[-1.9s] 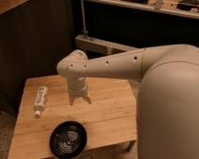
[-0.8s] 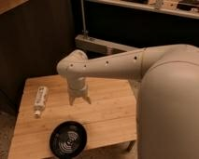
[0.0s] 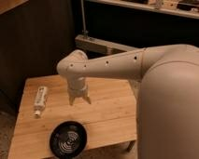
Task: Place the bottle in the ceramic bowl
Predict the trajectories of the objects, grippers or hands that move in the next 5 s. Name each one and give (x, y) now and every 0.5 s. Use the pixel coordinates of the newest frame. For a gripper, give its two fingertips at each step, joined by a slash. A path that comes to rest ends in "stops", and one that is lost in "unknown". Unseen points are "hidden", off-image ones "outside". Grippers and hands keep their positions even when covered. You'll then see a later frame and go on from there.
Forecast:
robot's right gripper: (70, 103)/(90, 101) (70, 103)/(90, 101) (63, 99)/(82, 96) (45, 92)/(64, 87) (32, 86)/(52, 81) (30, 87)/(49, 82) (30, 94)/(49, 89) (25, 98)/(44, 93) (27, 96)/(46, 92) (27, 96)/(46, 92) (29, 100)/(47, 95)

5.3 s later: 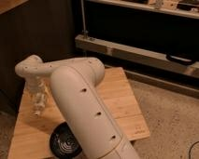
clear plastic bottle with white label: (40, 101) (40, 101) (40, 101) (40, 101) (40, 101) (40, 101) (39, 101) (36, 99) (35, 99) (33, 99) (39, 100)
robot's right gripper: (29, 100)/(47, 95) (29, 99)/(47, 95) (25, 104)/(43, 99) (25, 106)/(43, 101) (27, 108)/(45, 103) (27, 109)/(45, 103) (33, 108)/(40, 106) (36, 106)/(37, 106) (35, 103)/(36, 103) (36, 105)/(37, 104) (43, 106)/(45, 106)

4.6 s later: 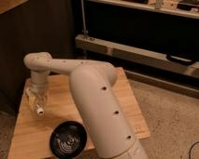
clear plastic bottle with white label: (35, 100) (40, 101) (46, 102) (47, 102) (47, 103) (46, 103) (49, 109) (59, 121) (63, 129) (62, 128) (61, 128)
robot's right gripper: (37, 106)/(38, 105) (44, 107)/(45, 106) (49, 108)/(50, 107) (51, 109)/(52, 108) (51, 109)/(52, 108) (51, 109)/(52, 108) (52, 114)/(53, 113) (65, 128)/(66, 127) (66, 136)/(68, 135) (60, 133)/(61, 132) (65, 136)/(66, 134)

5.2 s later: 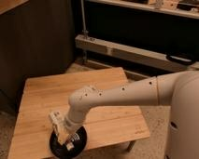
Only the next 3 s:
robot's right gripper: (65, 137)/(67, 135) (58, 143)/(67, 134) (58, 143)/(67, 134) (58, 143)/(67, 134) (58, 144)/(67, 134) (60, 141)/(65, 136) (55, 146)/(70, 132)

